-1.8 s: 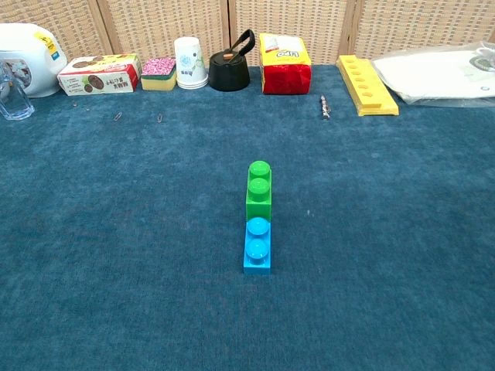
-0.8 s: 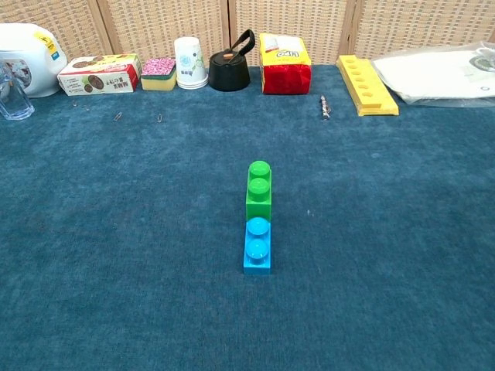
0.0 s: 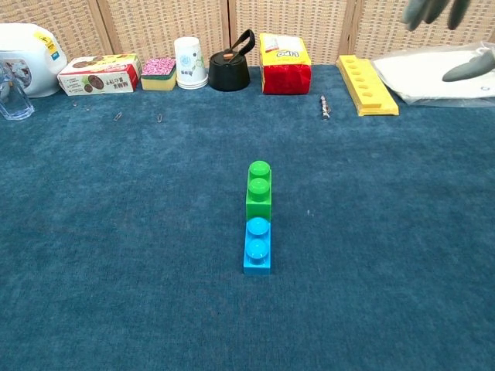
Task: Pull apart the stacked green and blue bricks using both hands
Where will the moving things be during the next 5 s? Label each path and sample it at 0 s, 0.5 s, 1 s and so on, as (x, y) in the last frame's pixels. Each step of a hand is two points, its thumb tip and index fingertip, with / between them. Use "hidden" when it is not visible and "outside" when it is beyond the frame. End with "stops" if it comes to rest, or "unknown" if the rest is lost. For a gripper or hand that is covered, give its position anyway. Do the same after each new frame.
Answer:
green two-stud brick: (259, 192) (259, 192) (259, 192) (259, 192) (259, 192) (262, 191) (261, 169) (309, 97) (357, 38) (372, 11) (363, 5)
blue four-stud brick: (258, 231) (258, 231) (258, 231) (258, 231) (258, 231) (252, 228) (237, 200) (267, 106) (305, 32) (333, 11) (325, 7)
left robot hand: outside outside outside outside outside outside outside outside (39, 42)/(29, 1) (103, 82)/(119, 11) (165, 40)/(182, 13)
right robot hand: (445, 78)/(407, 22) (351, 93)/(300, 49) (319, 149)/(256, 123) (300, 182)/(233, 166) (292, 196)/(227, 183) (283, 202)/(241, 186) (272, 186)/(247, 159) (305, 112)/(298, 71) (343, 45)/(352, 3) (372, 0)/(379, 0) (364, 0)/(372, 0)

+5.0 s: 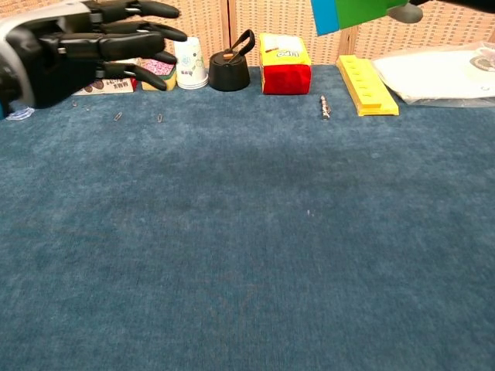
green two-stud brick: (364, 5) (350, 11) (344, 12) (349, 10) (354, 6) (366, 2) (372, 39) (374, 93) (374, 161) (379, 175) (377, 181)
blue four-stud brick: (326, 6) (310, 11) (303, 12) (307, 10) (304, 8) (278, 6) (186, 9) (87, 18) (41, 49) (67, 81) (121, 124)
left robot hand: (161, 43)/(177, 13) (229, 8)/(248, 7) (267, 0)/(285, 0) (286, 0)/(299, 0) (288, 0)/(300, 0) (260, 0)/(273, 0) (165, 8)/(179, 2) (63, 26)/(76, 6) (11, 74)/(21, 28) (38, 102)/(60, 66) (96, 134)/(113, 104)
right robot hand: (365, 0)/(373, 0) (354, 0)/(364, 0) (348, 0)/(358, 0) (352, 0)/(362, 0) (356, 0)/(366, 0) (368, 0)/(377, 0) (366, 42)/(372, 22) (364, 102)/(364, 63) (375, 177)/(365, 147) (394, 172)/(364, 133) (413, 142)/(365, 86)

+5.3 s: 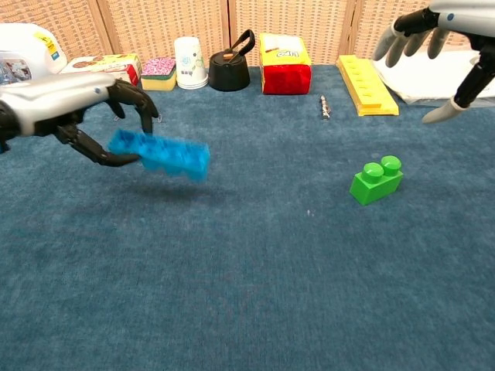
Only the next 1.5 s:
blue four-stud brick: (160, 155) (158, 184) stops
left robot hand: (138, 158)/(148, 131) (123, 161)/(147, 101) (77, 134)/(101, 58) outside
right robot hand: (425, 120)/(376, 58) (439, 111)/(395, 48) (456, 105)/(417, 43) outside

